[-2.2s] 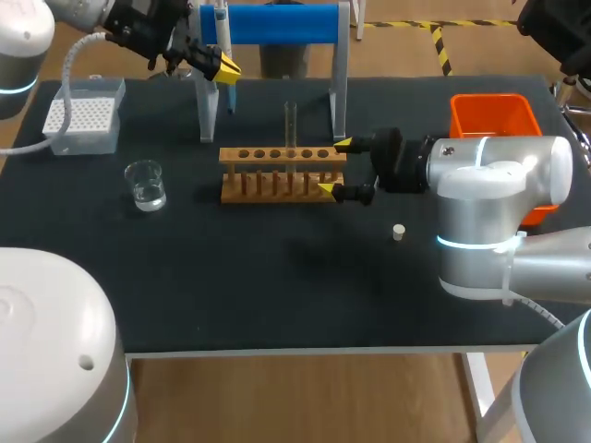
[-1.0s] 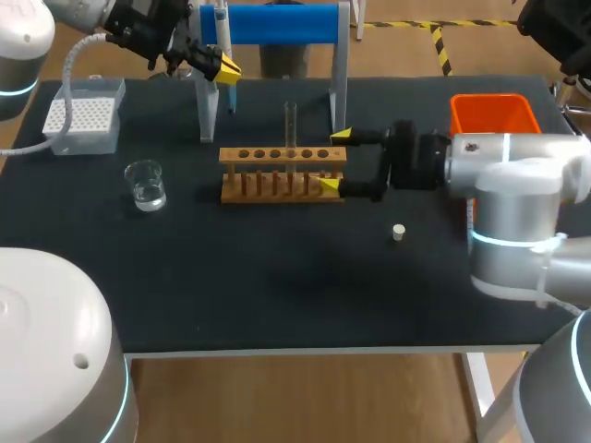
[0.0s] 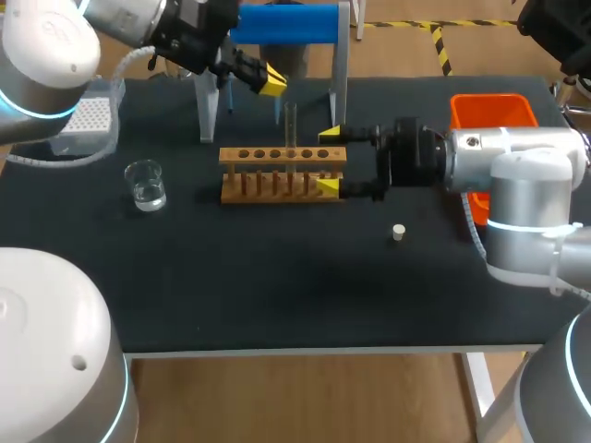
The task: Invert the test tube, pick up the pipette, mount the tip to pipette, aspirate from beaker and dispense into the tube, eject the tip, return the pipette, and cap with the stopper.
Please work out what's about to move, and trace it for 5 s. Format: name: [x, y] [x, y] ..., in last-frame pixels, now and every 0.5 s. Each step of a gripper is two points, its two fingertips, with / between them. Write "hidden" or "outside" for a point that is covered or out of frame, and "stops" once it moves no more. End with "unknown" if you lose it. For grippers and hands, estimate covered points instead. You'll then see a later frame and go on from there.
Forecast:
translucent blue pipette tip: [278, 106] [281, 111] [284, 116] [287, 121] [287, 121] [287, 121] [288, 121] [288, 121] [308, 128] [341, 140] [383, 148]
robot's left gripper: [285, 86]/[285, 88] [293, 99]/[294, 101] [294, 100]/[294, 103] [294, 100]/[294, 103] [294, 100]/[294, 103] [294, 100]/[294, 103] [294, 100]/[294, 103] [294, 100]/[294, 103] [292, 94]/[296, 108] [290, 85]/[298, 118] [290, 85]/[298, 118]
robot's right gripper: [313, 181]/[315, 141] [312, 179]/[313, 138] [307, 165]/[306, 127] [295, 145]/[289, 109] [284, 137]/[276, 103] [278, 138]/[270, 104] [274, 132]/[269, 111] [272, 122]/[271, 118] [275, 123]/[275, 120] [323, 142]/[322, 140] [373, 151]/[372, 148]

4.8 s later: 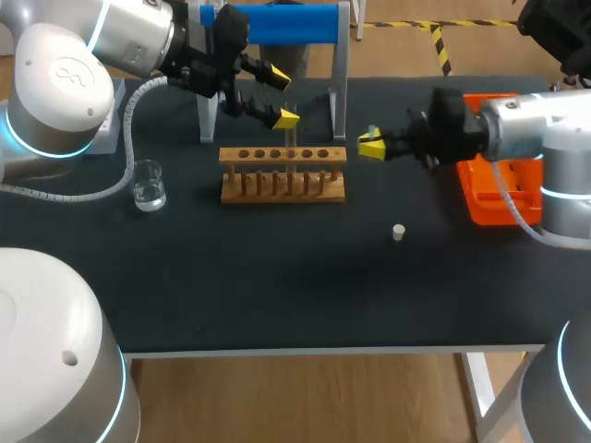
translucent blue pipette tip: [370, 144] [403, 155] [427, 162] [438, 165] stops
robot's left gripper: [290, 85]/[298, 118] [290, 85]/[298, 118] [290, 85]/[298, 118] [290, 85]/[298, 118] [290, 85]/[298, 118] [271, 77]/[282, 109] [246, 68]/[267, 98] [238, 66]/[271, 89] [238, 68]/[277, 86] [234, 62]/[278, 77] [223, 59]/[270, 70]
robot's right gripper: [355, 147]/[354, 145] [394, 160]/[393, 158] [415, 167]/[414, 165] [426, 169]/[425, 167] stops

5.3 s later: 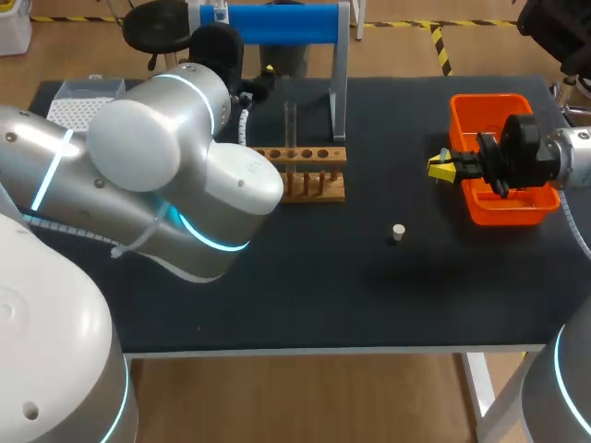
robot's left gripper: [217, 58]/[265, 68] [207, 56]/[254, 63] [205, 50]/[251, 58] [205, 40]/[250, 48] [201, 33]/[245, 39] [200, 27]/[242, 33] [207, 26]/[236, 29] [208, 23]/[235, 26] [212, 23]/[232, 25] stops

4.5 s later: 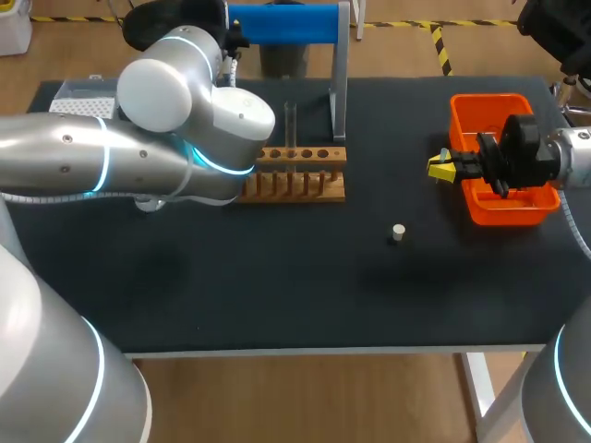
white and blue pipette: [224, 50] [224, 50] [224, 50] [227, 39] [229, 28] [233, 21] [236, 26] [231, 26] [238, 23] [263, 27] [303, 35]
robot's left gripper: [213, 21]/[233, 23] [213, 21]/[233, 22] [213, 23]/[232, 24] [217, 22]/[228, 22] outside outside outside outside outside outside outside/[319, 7]

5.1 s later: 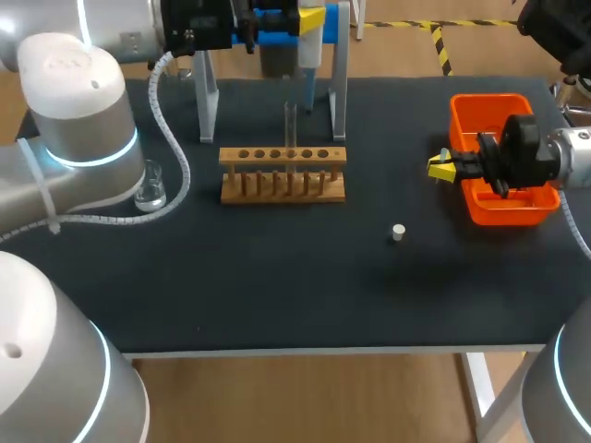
translucent blue pipette tip: [440, 165] [440, 165] [440, 165] [440, 165] [440, 165] [440, 165] [440, 165] [431, 167] [412, 171] [403, 173] [401, 174]
white and blue pipette: [311, 36] [312, 41] [313, 47] [314, 50] [313, 49] [313, 49] [313, 49] [313, 49] [312, 50] [310, 51] [307, 54]
robot's left gripper: outside/[325, 10] [331, 12]/[335, 22] [325, 15]/[329, 25] [326, 18]/[330, 28] [326, 17]/[329, 27] [326, 17]/[329, 27] [326, 17]/[329, 27] [326, 17]/[329, 27] [326, 16]/[329, 27] [319, 20]/[322, 31] [317, 25]/[320, 36]
robot's right gripper: [426, 169]/[425, 167] [426, 169]/[425, 167] [426, 169]/[425, 167] [426, 169]/[425, 167] [426, 169]/[425, 167] [426, 169]/[425, 167] [426, 169]/[425, 167] [417, 171]/[416, 169] [392, 177]/[392, 175] [387, 178]/[386, 175] [385, 178]/[384, 176]

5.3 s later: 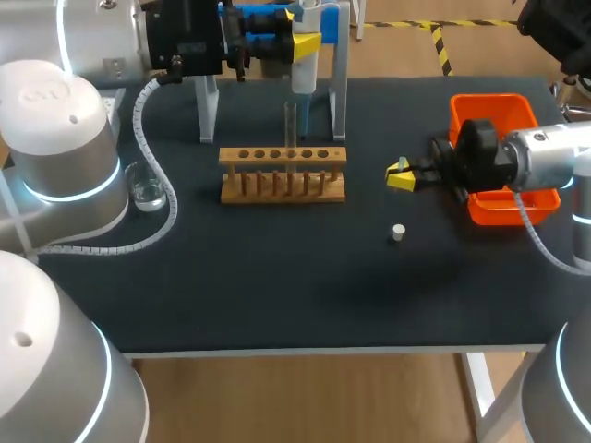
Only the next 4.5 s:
translucent blue pipette tip: [400, 174] [378, 170] [357, 165] [335, 165] [321, 164] [311, 163] [306, 161] [304, 159] stops
robot's right gripper: [385, 179]/[384, 176] [371, 174]/[370, 171] [343, 171]/[342, 168] [320, 170]/[319, 168] [307, 170]/[306, 167] [296, 168]/[295, 166] [291, 165]/[290, 163] [289, 166]/[288, 163] stops

